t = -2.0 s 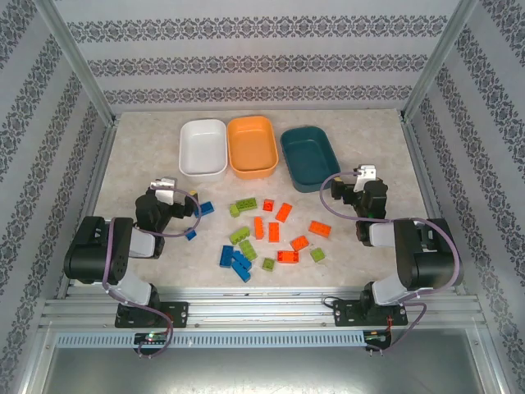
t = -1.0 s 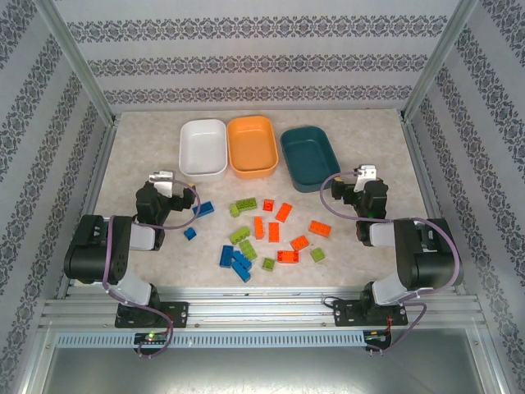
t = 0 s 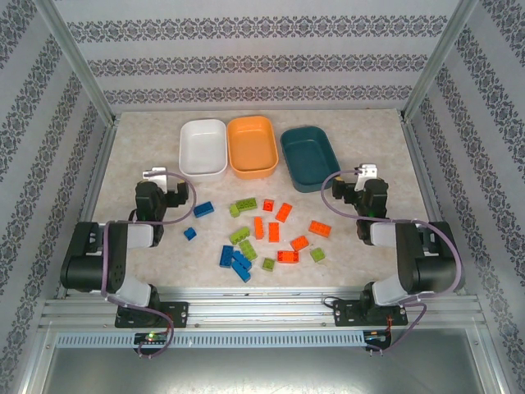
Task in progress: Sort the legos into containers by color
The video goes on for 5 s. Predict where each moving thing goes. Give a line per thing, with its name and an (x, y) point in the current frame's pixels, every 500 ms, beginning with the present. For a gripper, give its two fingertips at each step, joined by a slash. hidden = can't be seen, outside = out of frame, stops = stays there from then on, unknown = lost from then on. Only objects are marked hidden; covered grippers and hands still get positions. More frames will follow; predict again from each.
long orange lego brick: (320, 229) (320, 229) (320, 229) (320, 229) (320, 229) (320, 229) (319, 229) (320, 214) (321, 189) (308, 166) (300, 151)
robot's left gripper: (152, 181)/(181, 181) (134, 156)/(163, 148) (140, 173)/(167, 160) (176, 195)/(204, 187) (177, 201)/(204, 192) (175, 205)/(202, 196) (175, 207)/(203, 199) (177, 207)/(205, 198) (184, 204)/(211, 196) (184, 203)/(211, 195) (180, 210)/(207, 201)
robot's right gripper: (340, 178)/(368, 179) (357, 152)/(386, 160) (351, 164)/(378, 177) (325, 215)/(352, 228) (315, 221)/(339, 233) (307, 224)/(329, 234) (311, 225)/(326, 233) (312, 217)/(328, 225) (315, 187)/(330, 196) (303, 157)/(314, 169) (297, 143)/(306, 156)

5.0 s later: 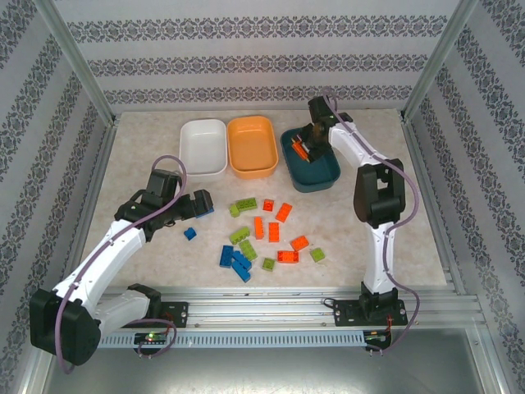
long blue lego brick: (203, 209) (203, 209) hidden hidden (203, 209) (203, 209) (202, 207) (200, 202) (199, 189) (205, 158) (210, 159)
robot's left gripper: (180, 210)/(207, 201) (175, 212)/(203, 203) (176, 212)/(203, 204) (180, 214)/(207, 207) (184, 211)/(211, 205) (189, 211)/(214, 201) (191, 215)/(211, 205) (193, 214)/(208, 207) (190, 189)/(205, 181) (197, 161)/(212, 155) (200, 159)/(217, 153)
robot's right gripper: (297, 143)/(306, 156) (292, 148)/(301, 161) (291, 145)/(302, 161) (297, 136)/(317, 147) (296, 213)/(320, 220) (292, 206)/(315, 214) (290, 206)/(313, 214) (290, 206)/(312, 213) (291, 209)/(313, 217) (301, 231)/(324, 238) (313, 247)/(337, 253)

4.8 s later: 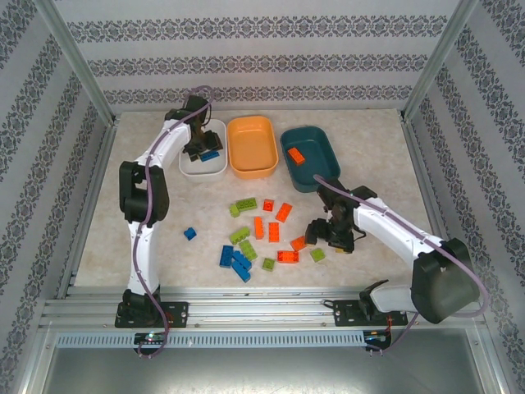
small green lego brick: (317, 255) (317, 255) (318, 255) (319, 254) (307, 233) (275, 181) (254, 152) (247, 159) (240, 166) stops
robot's left gripper: (200, 157)/(215, 151) (198, 160)/(219, 152) (188, 160)/(210, 149) (180, 179)/(203, 167) (173, 191)/(197, 180) (171, 230)/(195, 219) (173, 243)/(197, 233) (175, 241)/(198, 231) (176, 237)/(198, 228) (179, 238)/(200, 230) (187, 236)/(200, 231)
robot's right gripper: (311, 244)/(335, 250) (311, 249)/(334, 255) (309, 253)/(327, 256) (313, 254)/(323, 255) (308, 224)/(317, 226) (268, 149)/(275, 153) (252, 152)/(258, 157) (250, 153)/(261, 161) (252, 153)/(266, 156) (259, 227)/(275, 222) (261, 221)/(277, 216)

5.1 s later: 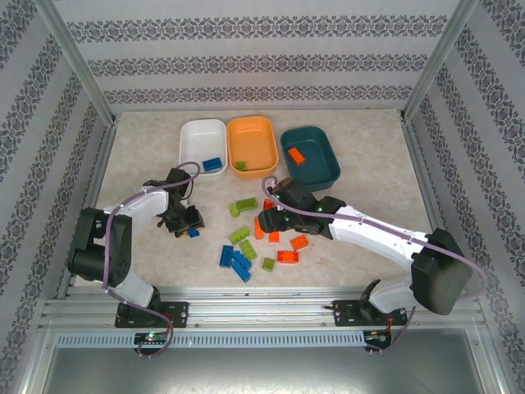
small blue lego brick: (193, 232) (196, 188) (200, 153) (207, 158) (211, 159) (211, 159) (211, 159) (211, 159) (211, 159) hidden hidden
short orange lego brick: (299, 243) (299, 243) (299, 243) (299, 243) (300, 243) (300, 243) (305, 215) (309, 186) (312, 164) (308, 167) (303, 169)
robot's left gripper: (189, 233)/(199, 229) (195, 213)/(203, 209) (196, 151)/(203, 147) (198, 155)/(209, 150) (195, 154)/(208, 147) (189, 162)/(203, 155) (184, 193)/(198, 185) (189, 209)/(205, 202) (210, 222)/(227, 216) (215, 231)/(234, 225) (226, 213)/(243, 210)
robot's right gripper: (263, 220)/(279, 216) (267, 224)/(284, 221) (268, 221)/(284, 218) (280, 230)/(298, 226) (290, 243)/(312, 238) (292, 245)/(310, 241) (295, 240)/(308, 237) (314, 172)/(325, 179) (305, 159)/(313, 168) (302, 161)/(314, 173) (298, 172)/(313, 182)

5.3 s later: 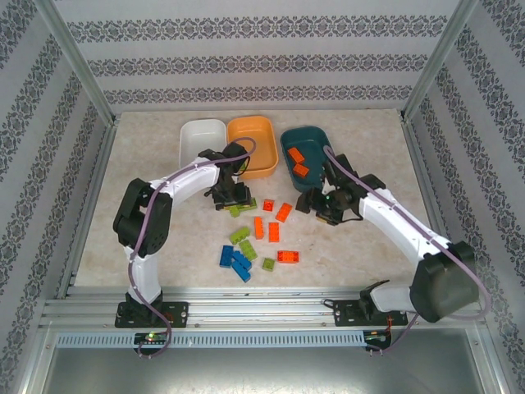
long green lego brick: (246, 204) (246, 204) (243, 205) (239, 198) (243, 197) (245, 196) (245, 195) (249, 181) (252, 168) (251, 161) (248, 163)
small green lego brick: (235, 210) (234, 211) (231, 212) (226, 206) (232, 206) (234, 206) (234, 206) (233, 206) (233, 205) (228, 208) (222, 207)
robot's left gripper: (228, 208)/(245, 206) (226, 209)/(240, 207) (227, 210)/(235, 209) (222, 205)/(227, 204) (228, 203)/(233, 201) (228, 203)/(233, 201) (230, 203)/(235, 201) (230, 202)/(235, 200) (229, 200)/(234, 197) (226, 206)/(231, 204) (216, 209)/(221, 207)
robot's right gripper: (300, 209)/(317, 217) (305, 217)/(322, 225) (304, 218)/(321, 226) (296, 217)/(313, 224) (257, 201)/(273, 208) (243, 191)/(255, 196) (243, 191)/(256, 196) (246, 192)/(250, 193) (268, 199)/(273, 202) (251, 152)/(257, 154) (250, 143)/(264, 149)

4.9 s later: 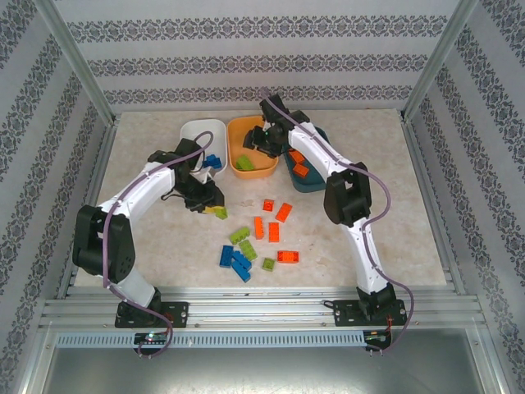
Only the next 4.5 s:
long green lego brick: (245, 163) (261, 160) stops
small green lego brick: (221, 213) (230, 183) (251, 150) (254, 143) (256, 137) (258, 131) stops
long orange lego brick: (288, 257) (288, 257) (288, 257) (288, 257) (288, 257) (288, 257) (288, 257) (289, 257) (300, 222) (308, 176)
robot's left gripper: (217, 210)/(222, 208) (226, 181)/(230, 178) (246, 150)/(249, 146) (253, 136)/(259, 127) (243, 147)/(254, 137) (213, 198)/(230, 185) (210, 209)/(229, 195) (211, 210)/(230, 196) (211, 209)/(230, 194) (204, 217)/(226, 203)
robot's right gripper: (248, 147)/(261, 153) (281, 168)/(296, 176) (305, 218)/(319, 227) (307, 219)/(324, 229) (290, 236)/(312, 241) (280, 245)/(305, 248) (274, 252)/(299, 254) (279, 254)/(297, 256) (286, 229)/(302, 234) (308, 156)/(320, 167)

